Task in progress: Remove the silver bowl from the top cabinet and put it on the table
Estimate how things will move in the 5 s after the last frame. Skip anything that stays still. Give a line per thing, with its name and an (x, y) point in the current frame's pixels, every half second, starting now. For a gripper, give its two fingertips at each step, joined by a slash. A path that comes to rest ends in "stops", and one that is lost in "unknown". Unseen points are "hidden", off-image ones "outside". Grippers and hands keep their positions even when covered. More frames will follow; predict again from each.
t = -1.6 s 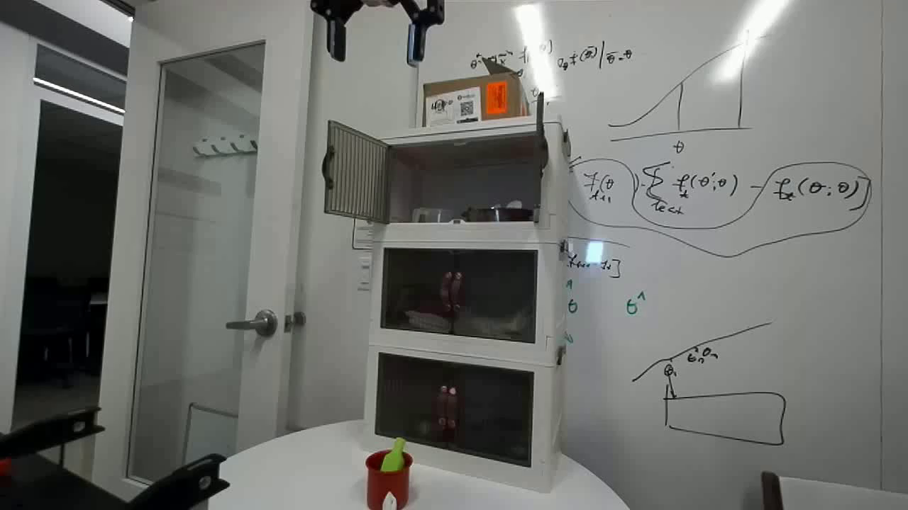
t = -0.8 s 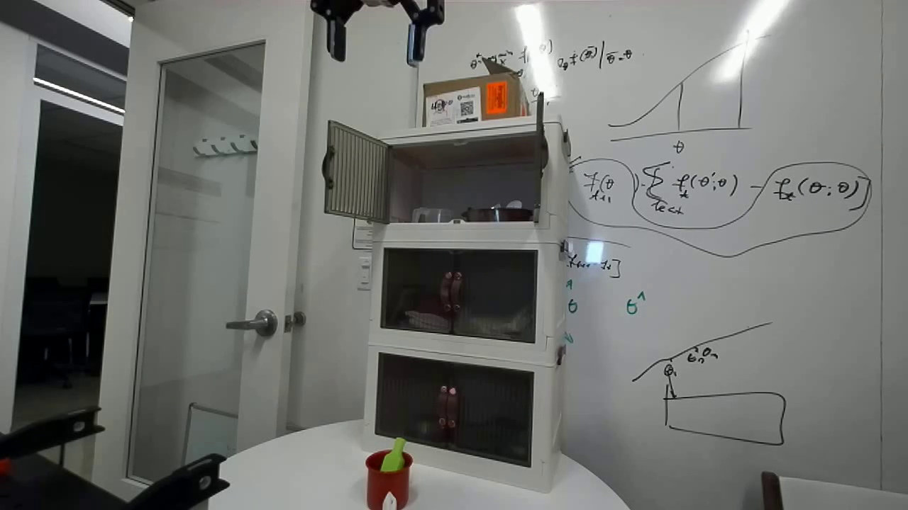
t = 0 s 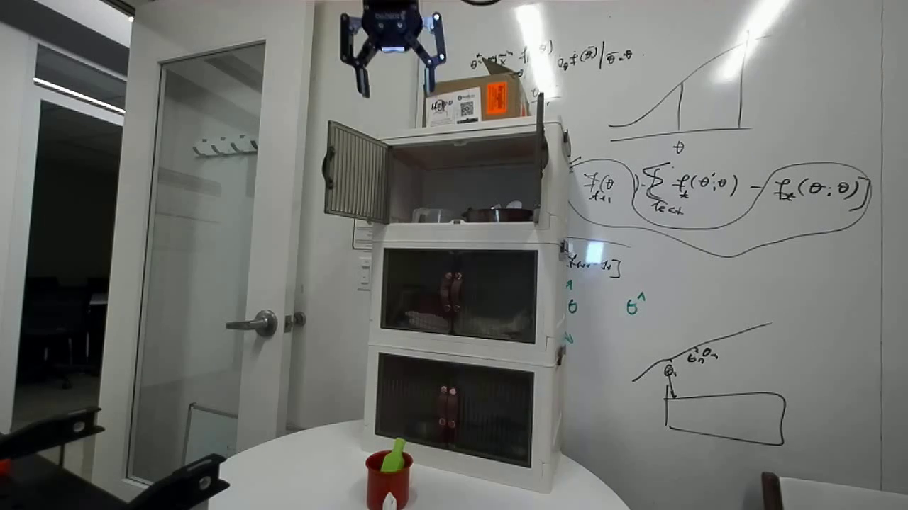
gripper: (429, 98)/(372, 100) (455, 141)/(413, 142) (469, 154)/(433, 150) (482, 155)/(448, 152) (506, 174)/(481, 167) (502, 198)/(487, 185) (502, 197)/(488, 182) (503, 201)/(490, 186) (497, 213)/(483, 198) (498, 221)/(485, 207) (500, 225)/(494, 218)

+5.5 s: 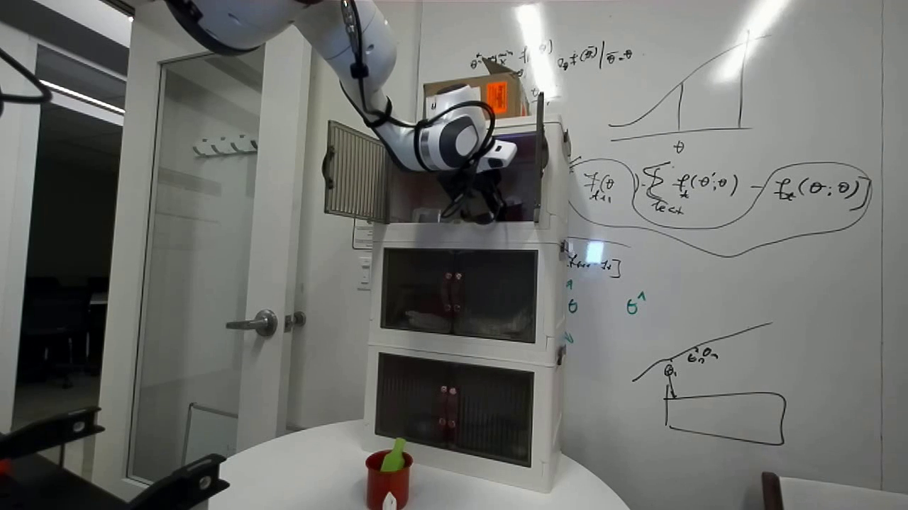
silver bowl: (499, 222) (510, 221) (506, 214) (500, 206) (493, 199) (482, 194) (462, 208) (449, 222) (450, 241) (455, 277) (454, 371)
gripper: (504, 224)/(503, 223) (516, 222)/(516, 221) (525, 213)/(525, 212) (519, 206)/(519, 205) (492, 203)/(492, 202) (483, 195)/(483, 194) (458, 206)/(458, 205) (437, 223)/(438, 222) (437, 223)/(438, 222) (443, 281)/(444, 280) (429, 378)/(430, 376)

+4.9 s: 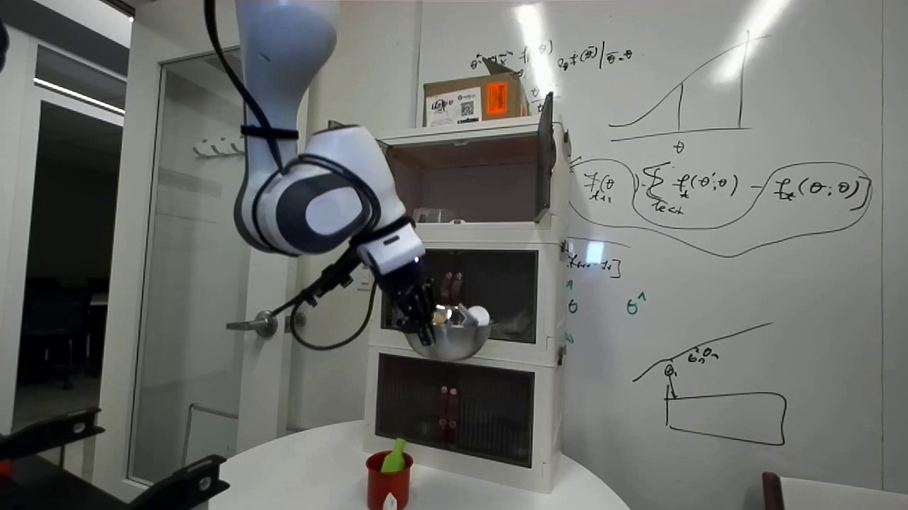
silver bowl: (447, 333) (472, 469) (494, 509) (500, 509) (506, 509) (512, 509) stops
gripper: (430, 343)/(431, 341) (440, 494)/(442, 491) outside outside outside outside outside/(426, 487) (377, 466)/(389, 428) (361, 407)/(353, 385) (373, 352)/(341, 336) (346, 269)/(303, 247)

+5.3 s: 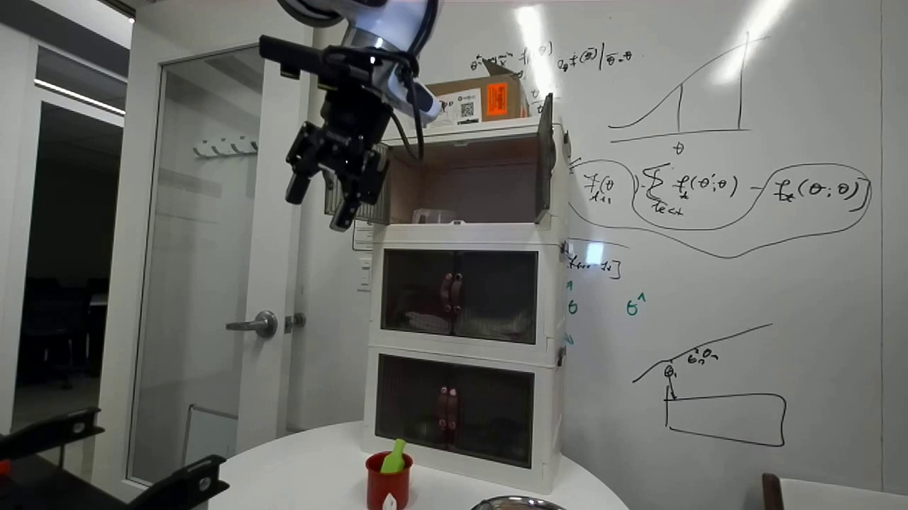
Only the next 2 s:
gripper: (337, 231)/(295, 207) (325, 208)/(288, 178) (324, 208)/(288, 178) (338, 170)/(289, 150) (367, 90)/(311, 85)

